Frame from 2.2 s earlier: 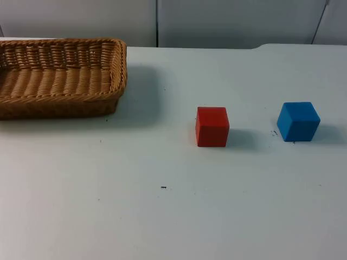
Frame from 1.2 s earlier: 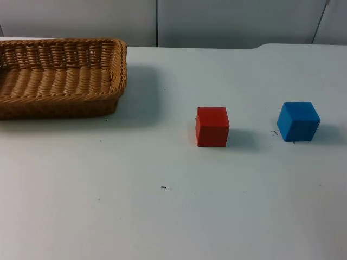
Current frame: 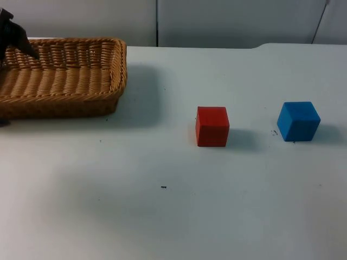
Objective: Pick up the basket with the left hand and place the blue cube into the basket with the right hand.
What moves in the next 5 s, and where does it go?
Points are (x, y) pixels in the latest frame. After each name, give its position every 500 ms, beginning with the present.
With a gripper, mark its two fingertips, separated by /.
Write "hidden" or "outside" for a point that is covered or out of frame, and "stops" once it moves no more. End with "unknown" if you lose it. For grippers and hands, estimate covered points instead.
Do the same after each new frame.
brown wicker basket: (57, 78) (58, 76) (58, 74) (61, 72) (74, 71) (62, 39) (68, 40) (73, 63) (54, 131) (35, 150) (35, 141)
robot's left gripper: (10, 115)/(34, 63) (32, 114)/(48, 67) (50, 114)/(64, 70) (52, 101)/(55, 92) (57, 100)/(59, 94) (32, 58)/(33, 51) outside outside/(1, 47) outside outside outside

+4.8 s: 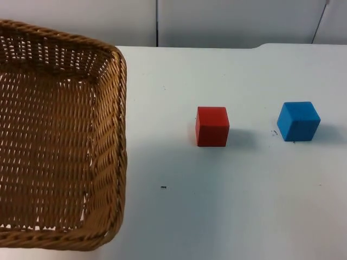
brown wicker basket: (33, 136) (39, 143) (46, 125) (60, 133) (73, 141) (78, 123) (79, 124) (79, 124) (79, 126) stops
blue cube: (299, 121) (299, 121) (299, 121) (299, 121) (299, 121) (298, 121) (300, 109) (287, 55) (208, 12) (124, 46) (106, 82)
robot's left gripper: outside outside outside outside (8, 139)/(14, 136) (16, 123)/(22, 119) (17, 123)/(23, 119) stops
robot's right gripper: outside outside (271, 41)/(323, 37) (277, 79)/(326, 76) (280, 107)/(327, 106) (272, 125)/(313, 124) (282, 124)/(306, 124) (288, 46)/(316, 44) outside (96, 68)/(125, 52) (79, 115)/(105, 97)

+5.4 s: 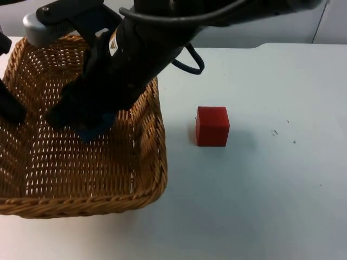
brown wicker basket: (80, 127) (82, 127) (81, 126) (84, 123) (90, 127) (91, 132) (92, 135) stops
blue cube: (90, 114) (85, 115) (84, 115) (87, 111) (95, 116) (97, 121) (98, 125) stops
robot's left gripper: (19, 124)/(24, 120) (20, 124)/(26, 120) (20, 124)/(26, 121) (29, 120)/(34, 117) (43, 125)/(48, 122) (46, 133)/(51, 130) (46, 134)/(52, 129) (30, 122)/(58, 107) outside outside outside
robot's right gripper: (72, 126)/(97, 109) (62, 125)/(101, 99) (70, 113)/(110, 85) (100, 45)/(144, 17) outside outside outside outside outside outside outside

